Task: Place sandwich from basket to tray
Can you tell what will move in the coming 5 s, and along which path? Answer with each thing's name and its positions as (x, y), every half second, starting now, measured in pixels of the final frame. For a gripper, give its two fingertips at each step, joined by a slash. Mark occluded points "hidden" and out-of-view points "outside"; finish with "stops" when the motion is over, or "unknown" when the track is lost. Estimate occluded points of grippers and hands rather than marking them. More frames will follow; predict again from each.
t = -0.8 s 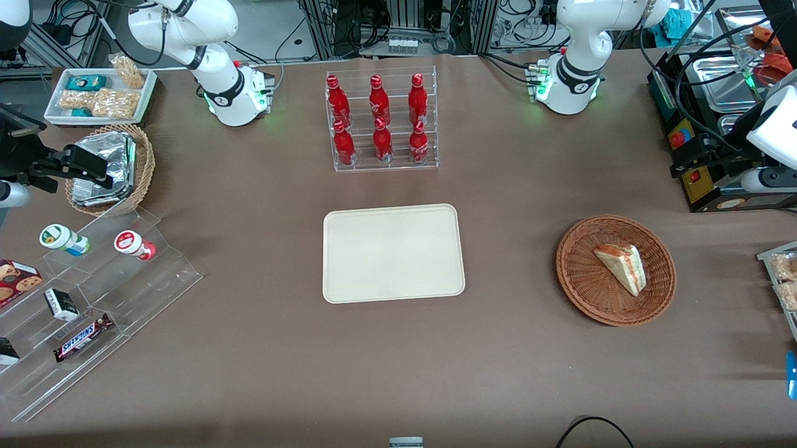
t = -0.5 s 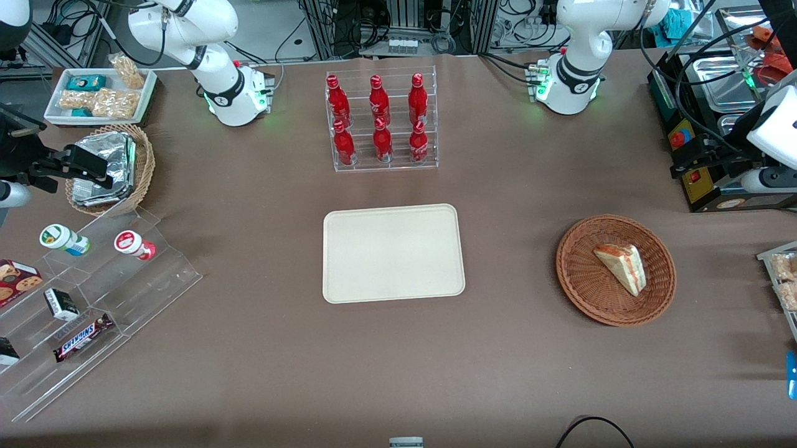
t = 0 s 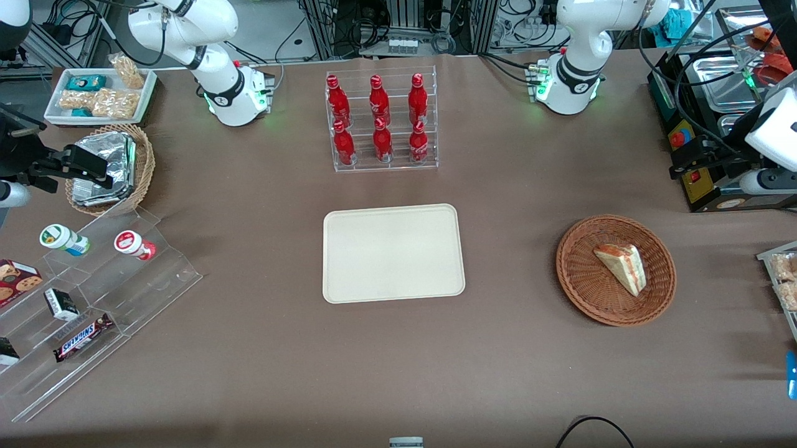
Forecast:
triangular sandwich: (623, 266) (623, 266) (623, 266) (623, 266) (623, 266) (608, 263) (509, 263) (454, 259) (407, 254) (390, 251) (390, 250)
gripper: (672, 175)/(724, 174) (645, 207)/(691, 206) (631, 247)/(670, 244) (623, 267)/(650, 247) (613, 269)/(627, 254) (609, 252)/(615, 248) (509, 245)/(515, 244) (419, 237)/(424, 236) (390, 236)/(396, 235) (384, 240)/(393, 238) (384, 237)/(418, 228)

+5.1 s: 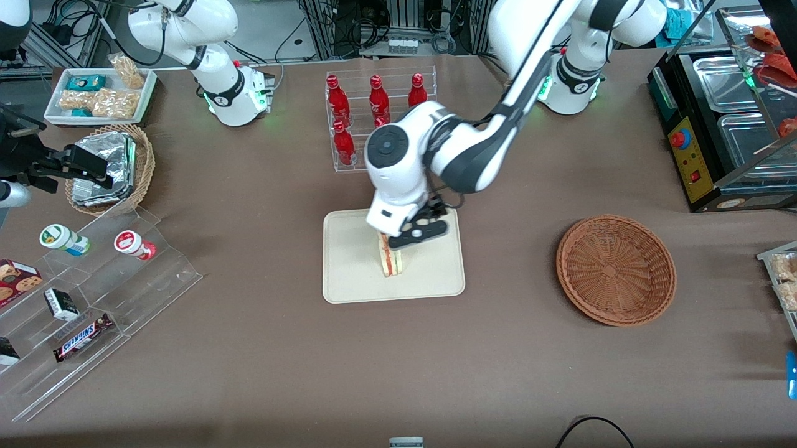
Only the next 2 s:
gripper: (402, 233)/(437, 221) (468, 244)/(506, 232) (530, 235)/(571, 226) (585, 204)/(629, 204) (632, 185)/(680, 189)

